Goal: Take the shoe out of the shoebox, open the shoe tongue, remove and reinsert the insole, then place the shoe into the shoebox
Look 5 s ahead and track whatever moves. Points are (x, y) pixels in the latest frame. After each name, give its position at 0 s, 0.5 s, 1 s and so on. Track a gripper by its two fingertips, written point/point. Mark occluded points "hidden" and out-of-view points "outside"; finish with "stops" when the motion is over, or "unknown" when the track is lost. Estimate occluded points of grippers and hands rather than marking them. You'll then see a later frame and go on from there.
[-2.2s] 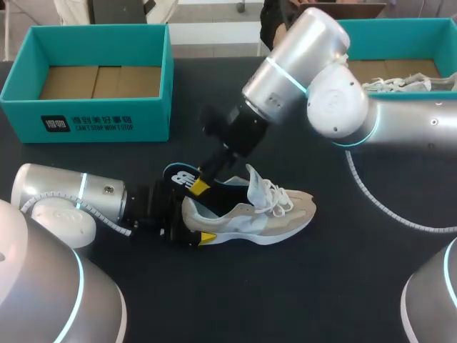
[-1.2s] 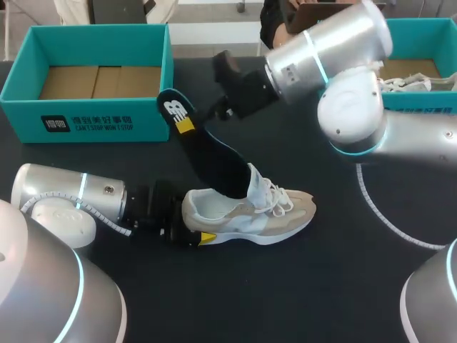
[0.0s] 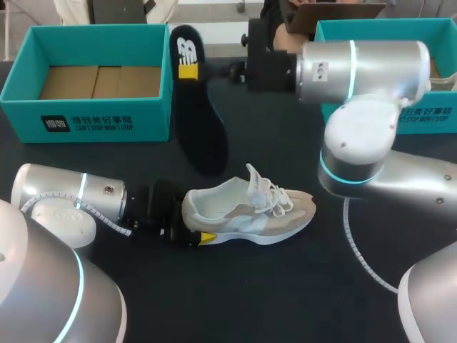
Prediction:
black and blue insole: (198, 106) (224, 94) (236, 103) (254, 101) (271, 100) (274, 125) (269, 138) (265, 139) stops
robot's left gripper: (214, 209)/(215, 238) (214, 209)/(215, 238) (214, 209)/(215, 238) (214, 209)/(215, 238) (214, 209)/(215, 238) (214, 209)/(215, 238) (214, 209)/(215, 238) (214, 209)/(215, 238) (209, 206)/(210, 237) (205, 203)/(207, 235) (202, 201)/(204, 233)
robot's right gripper: (180, 75)/(181, 75) (203, 59)/(203, 59) (212, 68)/(213, 68) (220, 60)/(220, 60) (248, 64)/(248, 65) (256, 83)/(256, 84) (249, 95)/(249, 95) stops

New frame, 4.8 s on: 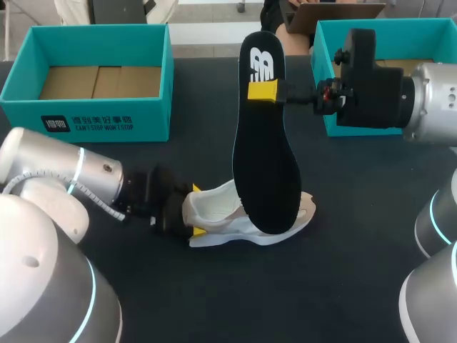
beige and white sneaker: (247, 213) (247, 213) (247, 213) (247, 213) (247, 213) (247, 213) (247, 213) (247, 213) (247, 213) (242, 202) (236, 191)
robot's left gripper: (203, 203)/(204, 235) (199, 194)/(202, 226) (200, 191)/(203, 223) (203, 192)/(201, 222) (203, 192)/(203, 223) (203, 190)/(204, 221) (211, 181)/(215, 211) (229, 181)/(232, 200) (237, 192)/(238, 203) (238, 201)/(238, 202) (235, 175)/(235, 175)

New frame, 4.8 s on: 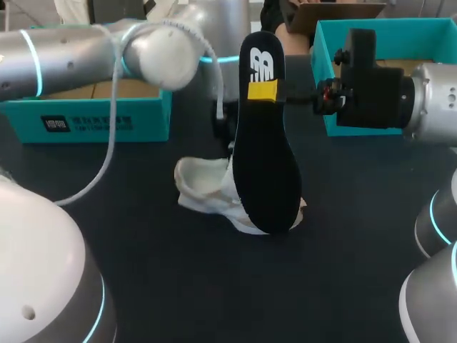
beige and white sneaker: (239, 195) (231, 185) (234, 189) (234, 198) (234, 204) (234, 210) (233, 216) stops
black and blue insole: (265, 139) (265, 139) (265, 139) (265, 139) (265, 139) (265, 139) (265, 139) (284, 130) (303, 120) (321, 110) (318, 110)
robot's left gripper: (237, 184)/(236, 185) (235, 173)/(233, 174) (242, 182)/(241, 181) (244, 193)/(242, 192) (243, 207)/(242, 206) (257, 208)/(243, 205) (269, 172)/(235, 171) (260, 128)/(223, 134) (236, 111)/(196, 123) (226, 94)/(188, 118) (219, 88)/(188, 119)
robot's right gripper: (248, 96)/(248, 96) (248, 96)/(248, 96) (248, 96)/(248, 96) (248, 96)/(248, 96) (248, 96)/(248, 96) (248, 96)/(248, 96) (248, 96)/(248, 96) (269, 71)/(269, 72) (313, 51)/(313, 52) (322, 64)/(322, 65) (317, 63)/(317, 64)

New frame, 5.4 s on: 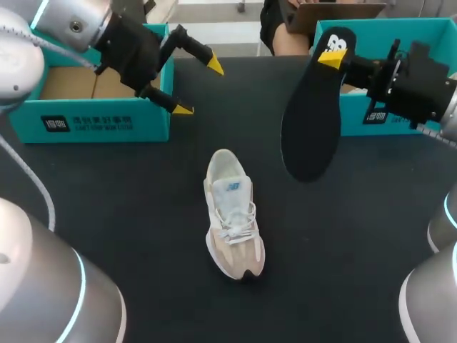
black and blue insole: (316, 109) (308, 104) (285, 106) (271, 110) (264, 115) (248, 116) (237, 116) (233, 117) (216, 116) (208, 116) (206, 118)
robot's left gripper: (221, 77)/(194, 112) (218, 73)/(203, 110) (213, 75)/(212, 114) (218, 79)/(215, 116) (224, 94)/(221, 128) (233, 103)/(230, 137) (237, 111)/(237, 126) (242, 118)/(242, 120) (224, 116)/(224, 118) (218, 117)/(218, 120) (218, 117)/(218, 120)
robot's right gripper: (319, 63)/(319, 64) (314, 56)/(314, 58) (278, 68)/(278, 69) (266, 71)/(266, 72) (258, 79)/(258, 81) (236, 81)/(236, 82) (227, 83)/(227, 85) (222, 87)/(222, 88) (227, 78)/(233, 105) (238, 77)/(244, 113) (260, 93)/(262, 126)

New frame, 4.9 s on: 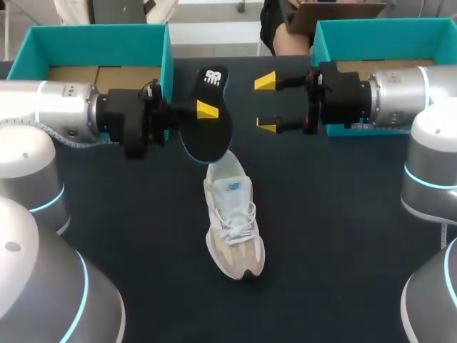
black and blue insole: (206, 118) (207, 119) (206, 119) (201, 116) (196, 109) (195, 105) (196, 110) (200, 124) (206, 137) (215, 135) (217, 135)
robot's left gripper: (218, 118)/(218, 120) (218, 120)/(218, 122) (217, 126)/(217, 128) (211, 122)/(210, 125) (207, 111)/(207, 114) (206, 106)/(206, 109) (205, 99)/(205, 100) (210, 115)/(211, 114) (215, 119)/(215, 117) (224, 115)/(224, 113) (226, 114)/(226, 112)
robot's right gripper: (255, 91)/(257, 124) (272, 94)/(273, 127) (272, 95)/(274, 127) (272, 94)/(274, 127) (272, 94)/(273, 127) (272, 94)/(273, 127) (272, 94)/(274, 127) (272, 94)/(274, 127) (272, 94)/(274, 127) (261, 99)/(269, 129) (240, 98)/(260, 127)

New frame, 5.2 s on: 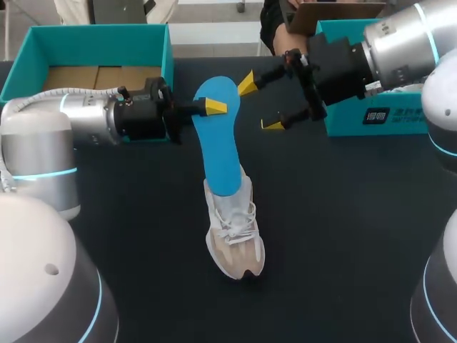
robot's right gripper: (239, 97)/(260, 126) (229, 88)/(262, 114) (213, 89)/(258, 109) (213, 89)/(263, 95) (201, 100)/(250, 96) (196, 105)/(245, 99) (191, 96)/(241, 94) (222, 100)/(266, 102) (240, 96)/(277, 106) (250, 95)/(274, 114) (257, 94)/(271, 115)

